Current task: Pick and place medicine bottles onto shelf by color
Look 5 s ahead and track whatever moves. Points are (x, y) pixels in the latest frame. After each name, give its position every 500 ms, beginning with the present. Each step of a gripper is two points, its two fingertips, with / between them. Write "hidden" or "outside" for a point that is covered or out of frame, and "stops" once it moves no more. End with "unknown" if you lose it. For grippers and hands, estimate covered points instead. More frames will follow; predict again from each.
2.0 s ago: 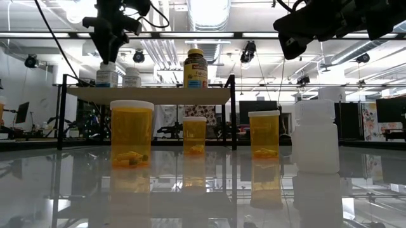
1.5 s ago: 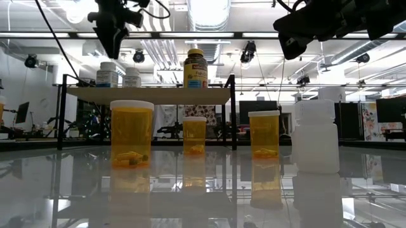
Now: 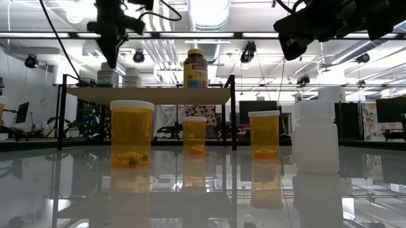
robot's left gripper: (113, 67)/(112, 67) (143, 19)/(143, 19) outside outside outside outside outside stops
robot's right gripper: (276, 24)/(276, 24) (269, 37)/(269, 37) (259, 39)/(259, 40) (248, 21)/(247, 21) (225, 22)/(222, 34) (250, 39)/(247, 55) (262, 56)/(259, 70) (266, 97)/(261, 103) (264, 100)/(259, 104) (240, 89)/(240, 89) (255, 98)/(255, 98)

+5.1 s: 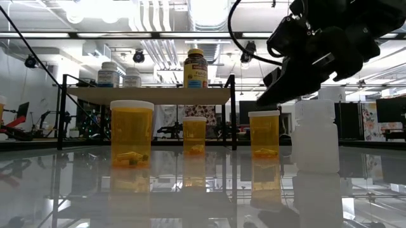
robot's right gripper: (256, 104)/(256, 104) (252, 91)/(252, 91) (259, 94)/(259, 94) (253, 88)/(253, 88) (253, 103)/(253, 103) (251, 110)/(251, 110) (258, 108)/(258, 108) (258, 97)/(258, 97) (251, 90)/(251, 90) (250, 109)/(250, 109) (238, 105)/(238, 105)

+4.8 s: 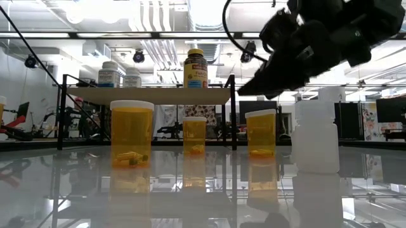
amber pill bottle with white cap: (261, 134) (258, 134) (252, 134) (260, 133) (262, 133) stops
amber pill bottle with white cap: (194, 136) (194, 136) (194, 136) (194, 136) (194, 136) (194, 136) (194, 136) (194, 136) (194, 136) (182, 135) (132, 136)
robot's left gripper: outside outside outside outside outside (218, 26)/(218, 26) (256, 65)/(256, 65) (279, 84)/(279, 84) (277, 93)/(278, 93) (274, 109)/(274, 109) (278, 99)/(278, 99)
robot's right gripper: (239, 92)/(239, 92) (237, 120)/(237, 120) (237, 137)/(237, 137) (239, 89)/(239, 89) (259, 32)/(259, 32) (271, 28)/(271, 28) (282, 25)/(282, 25) (282, 28)/(282, 28) (282, 28)/(282, 28) (282, 30)/(282, 30) (282, 32)/(282, 32)

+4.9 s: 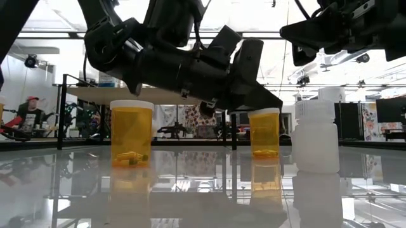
amber pill bottle with white cap: (139, 134) (110, 141) stops
robot's left gripper: (278, 103)/(278, 103) (267, 53)/(267, 53) (215, 1)/(215, 1) outside outside outside outside outside outside (246, 37)/(246, 37) (280, 110)/(280, 110)
robot's right gripper: (282, 29)/(282, 29) (285, 57)/(285, 57) (256, 74)/(256, 74) (249, 110)/(249, 110) (245, 95)/(245, 95) (244, 95)/(244, 95) (246, 116)/(246, 116) (245, 111)/(245, 111) (244, 97)/(244, 97) (278, 54)/(278, 54) (296, 54)/(296, 54)

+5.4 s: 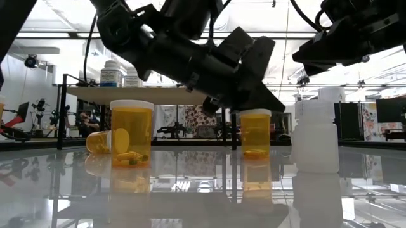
amber pill bottle with white cap: (255, 134) (251, 133) (251, 133) (251, 133) (252, 132) (252, 132) (214, 95) (166, 49) (162, 63) (159, 76) (160, 80)
robot's left gripper: (279, 115)/(279, 115) (272, 72)/(273, 72) (263, 89)/(276, 83) (252, 112)/(267, 111) (245, 122)/(258, 122) (248, 120)/(258, 119) (231, 75)/(238, 70) (164, 44)/(172, 43) (156, 66)/(165, 67) (155, 70)/(164, 71) (156, 73)/(167, 74)

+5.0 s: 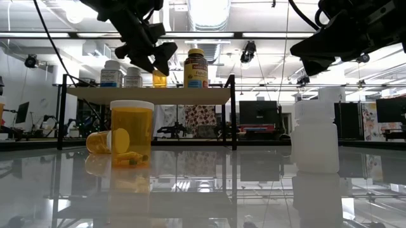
amber pill bottle with white cap: (107, 142) (107, 142) (107, 142) (107, 142) (104, 141) (101, 141) (123, 109) (161, 39) (170, 15) (173, 6) (174, 2)
robot's left gripper: (156, 73)/(167, 74) (157, 60)/(168, 59) (163, 19)/(164, 0) (106, 94)/(93, 100) (109, 121)/(96, 133) (108, 137)/(96, 150) (126, 116)/(121, 121) (171, 28)/(173, 24) (173, 13)/(176, 6) outside outside
robot's right gripper: (293, 48)/(293, 48) (293, 48)/(293, 48) (293, 48)/(293, 48) (294, 47)/(294, 47) (294, 47)/(294, 47) (294, 47)/(294, 47) (292, 40)/(292, 40) outside/(240, 2) outside outside/(186, 2) outside/(183, 3)

